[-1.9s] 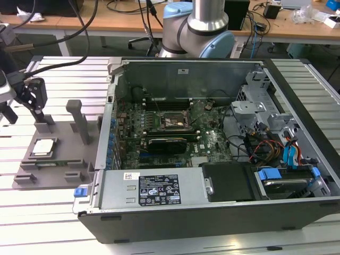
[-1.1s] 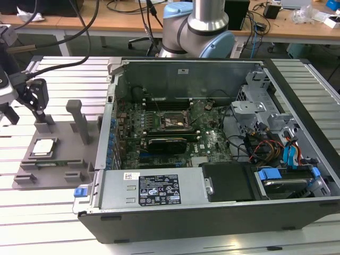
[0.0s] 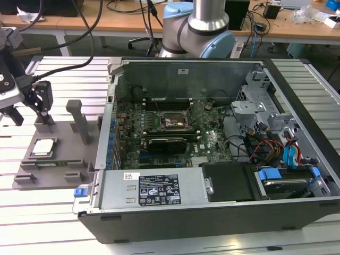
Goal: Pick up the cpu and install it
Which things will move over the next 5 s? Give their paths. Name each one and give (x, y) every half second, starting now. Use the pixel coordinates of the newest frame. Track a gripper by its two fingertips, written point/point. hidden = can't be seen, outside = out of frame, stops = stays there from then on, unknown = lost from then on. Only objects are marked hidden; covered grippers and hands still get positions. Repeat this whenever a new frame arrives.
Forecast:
gripper: (49, 123)/(26, 124) (50, 124)/(27, 125) (51, 124)/(28, 125) (54, 126)/(31, 127) (54, 127)/(32, 129) (54, 128)/(32, 129) (54, 128)/(32, 130) (54, 129)/(32, 130) (55, 129)/(32, 131) stops

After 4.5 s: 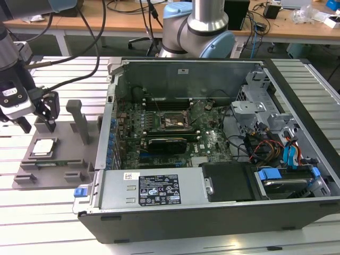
gripper: (55, 130)/(33, 132) (56, 131)/(34, 132) (56, 132)/(34, 133) (57, 133)/(35, 134) (57, 134)/(35, 135) (58, 135)/(36, 136) (58, 136)/(37, 137) (58, 136)/(37, 138) (59, 137)/(38, 139) (60, 139)/(39, 140) (60, 140)/(40, 141)

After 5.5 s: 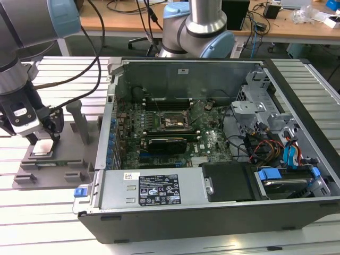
gripper: (59, 142)/(39, 143) (57, 143)/(36, 145) (55, 145)/(35, 147) (56, 147)/(36, 148) (56, 148)/(36, 149) (56, 148)/(37, 149) (56, 148)/(38, 150) (56, 148)/(38, 150) (56, 148)/(38, 149) (55, 147)/(37, 148) (53, 145)/(35, 146)

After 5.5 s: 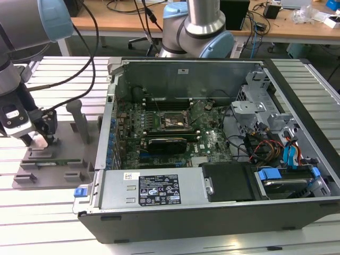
silver square CPU: (39, 142) (38, 141) (36, 139) (35, 138) (33, 135) (31, 133) (29, 131) (28, 128) (26, 126) (25, 124) (24, 122)
gripper: (53, 143)/(34, 145) (52, 142)/(33, 143) (51, 140)/(32, 142) (49, 138)/(31, 139) (48, 136)/(29, 137) (47, 133)/(27, 135) (45, 130)/(25, 132) (44, 129)/(24, 130) (43, 127)/(22, 128) (42, 125)/(21, 126) (41, 123)/(20, 124)

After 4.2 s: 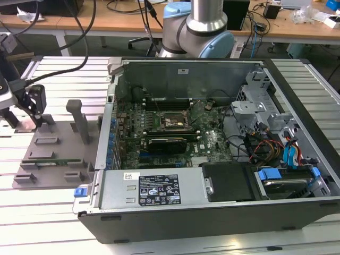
silver square CPU: (25, 125) (25, 123) (23, 122) (22, 120) (20, 118) (19, 116) (17, 113) (16, 111) (15, 109) (11, 104) (8, 100)
gripper: (42, 126)/(22, 127) (41, 124)/(21, 125) (40, 123)/(20, 124) (39, 121)/(18, 122) (38, 119)/(17, 120) (37, 117)/(16, 118) (36, 115)/(14, 116) (34, 112)/(12, 113) (33, 110)/(11, 111) (30, 106)/(8, 107) (29, 103)/(6, 104)

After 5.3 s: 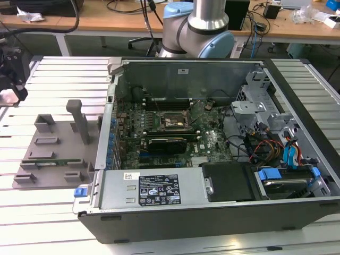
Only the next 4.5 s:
silver square CPU: (7, 98) (3, 92) (3, 88) (8, 87) (13, 87) (19, 86) (26, 86) (38, 86) (50, 86) (57, 86)
gripper: (27, 101)/(4, 102) (24, 95)/(0, 96) (21, 90)/outside (21, 90)/outside (25, 90)/(1, 91) (33, 90)/(9, 91) (47, 90)/(23, 90) (59, 89)/(35, 90) (68, 89)/(44, 90) (81, 89)/(58, 90)

